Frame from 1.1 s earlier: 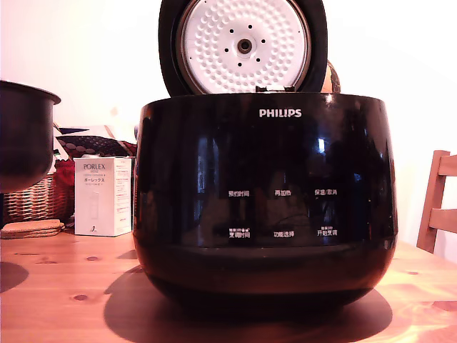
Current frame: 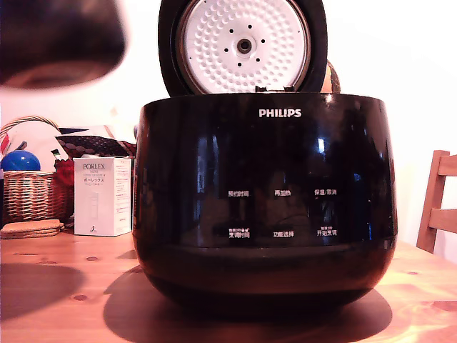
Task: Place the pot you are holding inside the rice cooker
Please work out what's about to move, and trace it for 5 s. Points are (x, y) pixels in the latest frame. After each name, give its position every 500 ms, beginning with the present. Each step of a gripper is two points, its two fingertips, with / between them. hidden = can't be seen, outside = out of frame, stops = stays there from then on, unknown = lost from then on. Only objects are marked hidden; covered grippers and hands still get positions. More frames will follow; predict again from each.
black inner pot: (41, 32) (116, 35) (190, 38) (243, 35) (248, 62) (250, 87) (252, 101) (254, 115) (256, 130) (257, 148) (257, 148)
black robot gripper: outside outside outside outside (254, 52)/(251, 47) (257, 75)/(254, 69) (260, 90)/(256, 83) (263, 103)/(258, 97) (265, 96)/(259, 92) (268, 80)/(261, 78) (257, 61)/(250, 60)

